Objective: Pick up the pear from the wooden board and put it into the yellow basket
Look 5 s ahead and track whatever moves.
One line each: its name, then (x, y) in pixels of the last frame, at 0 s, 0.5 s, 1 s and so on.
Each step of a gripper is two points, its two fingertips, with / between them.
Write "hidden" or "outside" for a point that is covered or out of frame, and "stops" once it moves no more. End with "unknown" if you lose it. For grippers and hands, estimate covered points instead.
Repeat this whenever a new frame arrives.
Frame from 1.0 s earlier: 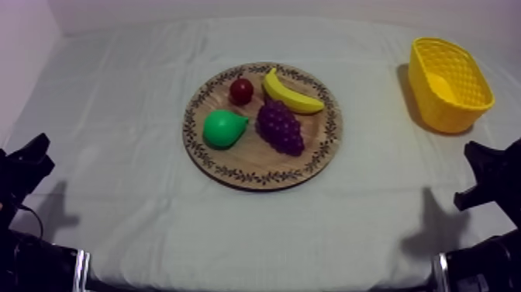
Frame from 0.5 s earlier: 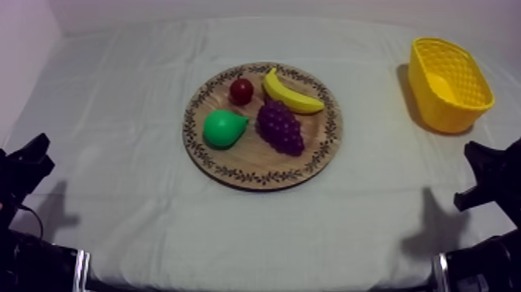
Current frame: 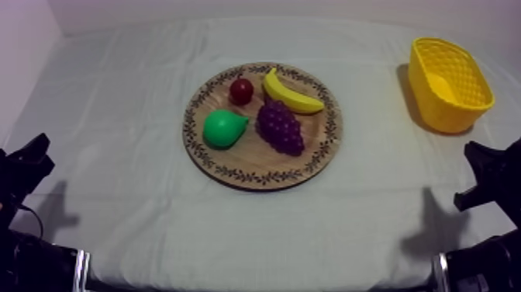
right gripper: (457, 201)/(468, 147) (460, 196)/(471, 142) (473, 171)/(482, 119) (506, 75)/(506, 46) outside outside (296, 42)/(308, 2) (273, 75)/(281, 40) (243, 118)/(248, 86) (229, 140)/(233, 107) (223, 152)/(227, 117)

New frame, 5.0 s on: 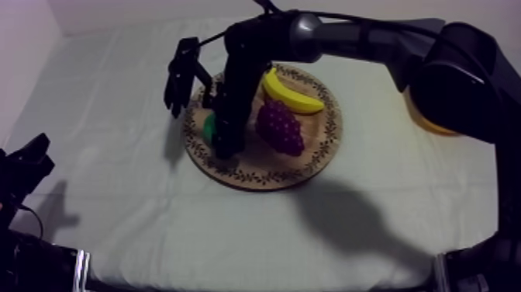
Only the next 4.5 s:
green toy pear: (224, 129) (226, 131) (250, 95) (328, 11) (427, 10) (459, 55) (435, 69) (436, 75) stops
right gripper: (223, 153)/(227, 117) (227, 151)/(230, 118) (249, 116)/(254, 84) (287, 33)/(302, 3) outside (443, 53)/(474, 55) (448, 49)/(484, 60) (493, 22)/(519, 27) outside (479, 166)/(497, 148)

